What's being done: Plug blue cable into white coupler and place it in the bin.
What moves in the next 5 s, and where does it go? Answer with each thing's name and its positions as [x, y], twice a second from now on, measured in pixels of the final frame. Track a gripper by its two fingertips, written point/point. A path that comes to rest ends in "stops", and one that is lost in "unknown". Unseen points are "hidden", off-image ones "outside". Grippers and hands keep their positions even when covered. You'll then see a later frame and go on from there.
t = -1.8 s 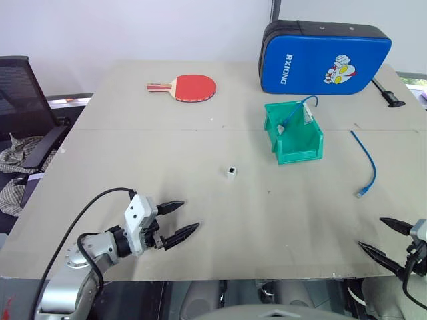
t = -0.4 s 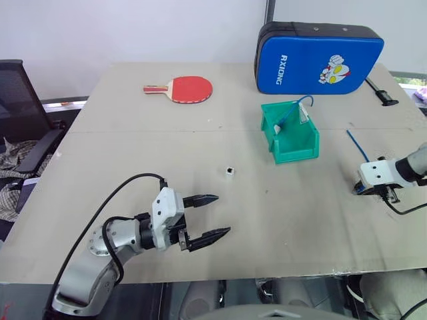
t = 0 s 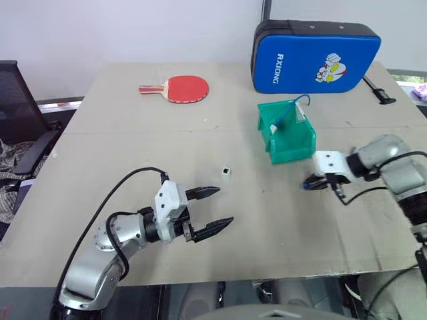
blue network cable: [337, 174] [302, 184] [302, 184] [302, 184] [304, 182] [303, 182] [302, 184] [306, 185] [308, 183] stops
left gripper: [220, 189]/[234, 218] [232, 182]/[244, 209] [264, 167]/[273, 193] [268, 181]/[273, 207] [273, 186]/[275, 198] [272, 193]/[273, 196] [269, 198]/[270, 201] [268, 196]/[270, 200] [251, 182]/[258, 192] [233, 168]/[245, 184] [228, 166]/[239, 183]
right gripper: [304, 183]/[304, 189] [266, 181]/[269, 203] [331, 181]/[319, 217] [350, 195]/[334, 231] [336, 190]/[315, 217] [309, 184]/[292, 202] [278, 182]/[271, 192] [273, 188]/[270, 192] [277, 185]/[273, 189] [280, 183]/[277, 187] [281, 183]/[277, 187]

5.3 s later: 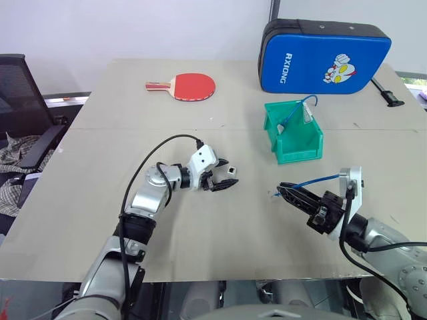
blue network cable: [308, 183] [308, 184] [303, 167] [297, 152] [298, 151] [299, 151] [297, 148] [291, 143] [298, 143] [331, 123] [339, 98]
white coupler: [231, 173] [231, 171] [248, 179] [262, 185] [262, 185] [262, 184] [262, 184] [261, 185] [265, 181] [286, 152] [298, 129]
left gripper: [229, 162]/[239, 180] [234, 169]/[238, 177] [250, 177]/[255, 186] [265, 183]/[269, 191] [265, 182]/[269, 191] [264, 182]/[268, 191] [264, 182]/[268, 191] [263, 182]/[267, 191] [256, 174]/[264, 189] [241, 158]/[256, 183] [231, 151]/[249, 176]
right gripper: [280, 183]/[277, 187] [280, 185]/[277, 189] [272, 178]/[269, 183] [263, 173]/[260, 179] [263, 171]/[260, 177] [263, 169]/[261, 175] [263, 171]/[261, 177] [259, 172]/[257, 178] [267, 168]/[265, 173] [293, 137]/[290, 141] [316, 106]/[309, 114]

